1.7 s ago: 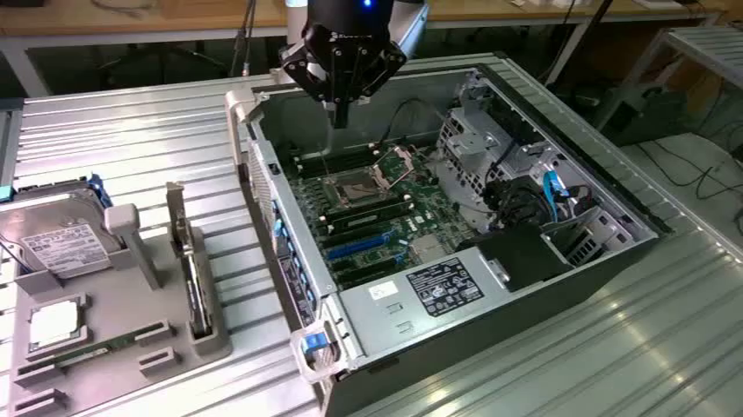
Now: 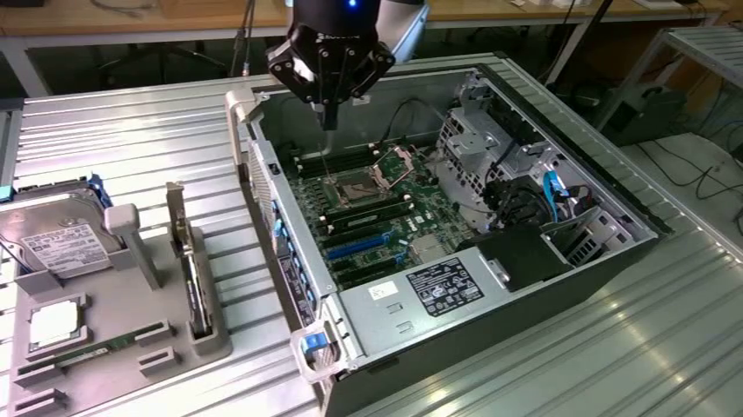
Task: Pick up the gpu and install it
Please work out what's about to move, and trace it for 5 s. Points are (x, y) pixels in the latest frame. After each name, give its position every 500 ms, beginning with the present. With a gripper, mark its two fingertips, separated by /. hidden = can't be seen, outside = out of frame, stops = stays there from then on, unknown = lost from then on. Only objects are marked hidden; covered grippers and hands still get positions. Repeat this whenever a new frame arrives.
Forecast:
gripper: (328, 125)/(327, 125) (325, 125)/(325, 125) (319, 126)/(319, 126) (314, 127)/(313, 127) (310, 128)/(309, 128) (305, 128)/(305, 128) (301, 129)/(300, 129) (294, 130)/(293, 130) (289, 131)/(288, 131) (283, 132)/(282, 132) (277, 133)/(276, 133)

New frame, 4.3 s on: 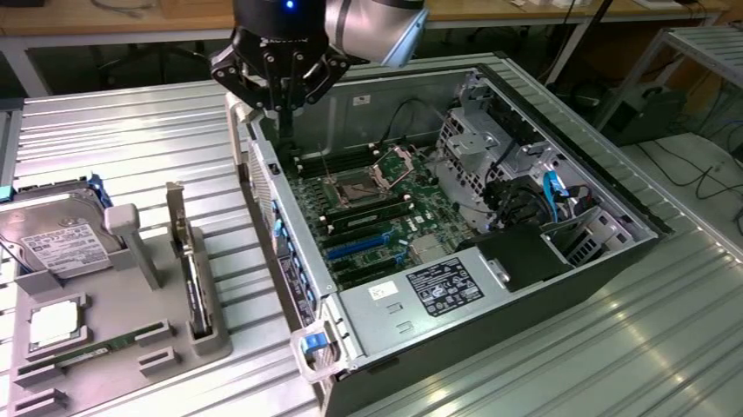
gripper: (286, 131)/(285, 132) (279, 133)/(278, 133) (273, 134)/(272, 134) (268, 134)/(267, 134) (263, 135)/(262, 135) (256, 136)/(256, 136) (250, 137)/(249, 138) (243, 138)/(243, 139) (238, 139)/(237, 139) (234, 140)/(233, 140) (229, 141)/(228, 141)

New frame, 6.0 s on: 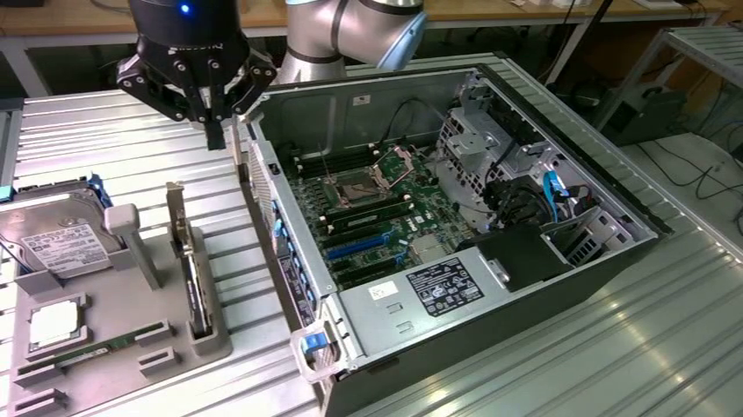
gripper: (219, 143)/(218, 143) (213, 144)/(213, 144) (208, 145)/(207, 145) (201, 146)/(200, 146) (194, 147)/(194, 147) (188, 149)/(187, 149) (179, 150)/(178, 150) (172, 151)/(171, 151) (165, 153)/(164, 153) (162, 154)/(161, 154) (159, 155)/(158, 155)

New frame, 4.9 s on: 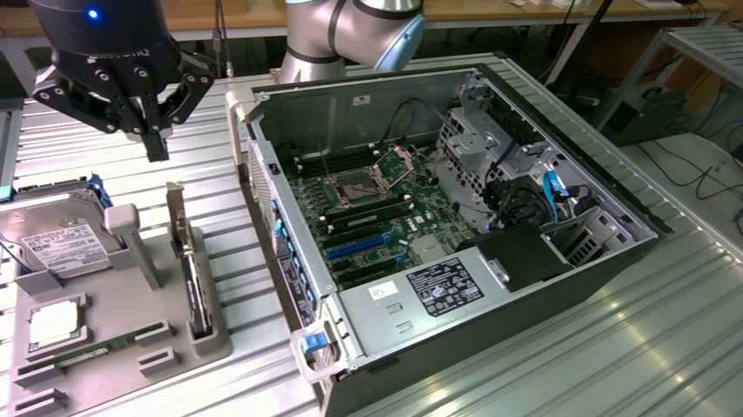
gripper: (160, 154)/(159, 154) (154, 155)/(153, 156) (154, 156)/(153, 156) (154, 156)/(153, 156) (172, 151)/(133, 159) (182, 156)/(124, 167) (184, 164)/(125, 176) (185, 172)/(127, 185) (187, 177)/(128, 189) (187, 182)/(130, 194) (188, 187)/(131, 200)

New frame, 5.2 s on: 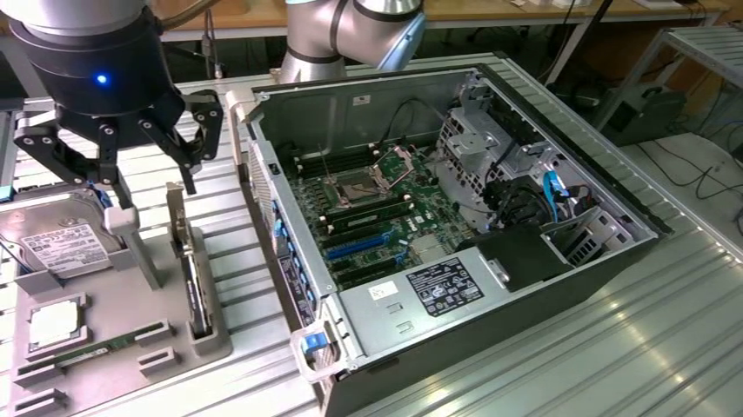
gripper: (188, 188)/(131, 201) (189, 192)/(133, 205) (190, 195)/(134, 207) (191, 199)/(135, 211) (193, 205)/(137, 218) (194, 211)/(140, 224) (195, 214)/(142, 228) (197, 219)/(144, 232) (199, 225)/(147, 239) (200, 231)/(150, 245) (202, 236)/(151, 250)

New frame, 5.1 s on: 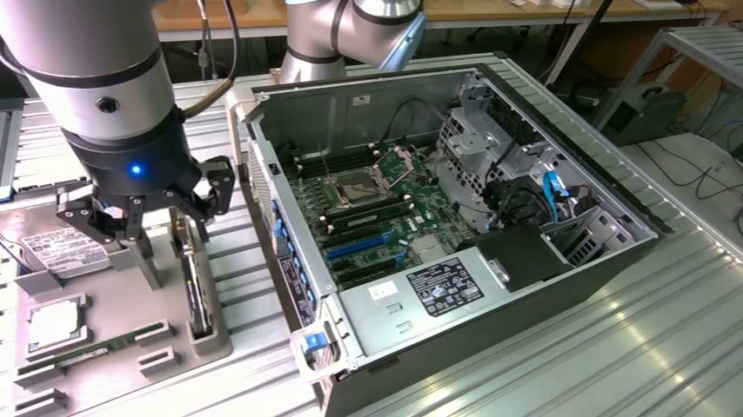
gripper: (202, 237)/(152, 250) (203, 239)/(153, 253) (204, 242)/(154, 256) (205, 248)/(157, 262) (206, 251)/(158, 265) (207, 255)/(160, 269) (208, 258)/(161, 272) (209, 260)/(163, 274) (210, 262)/(164, 276) (211, 266)/(165, 279) (212, 269)/(167, 282)

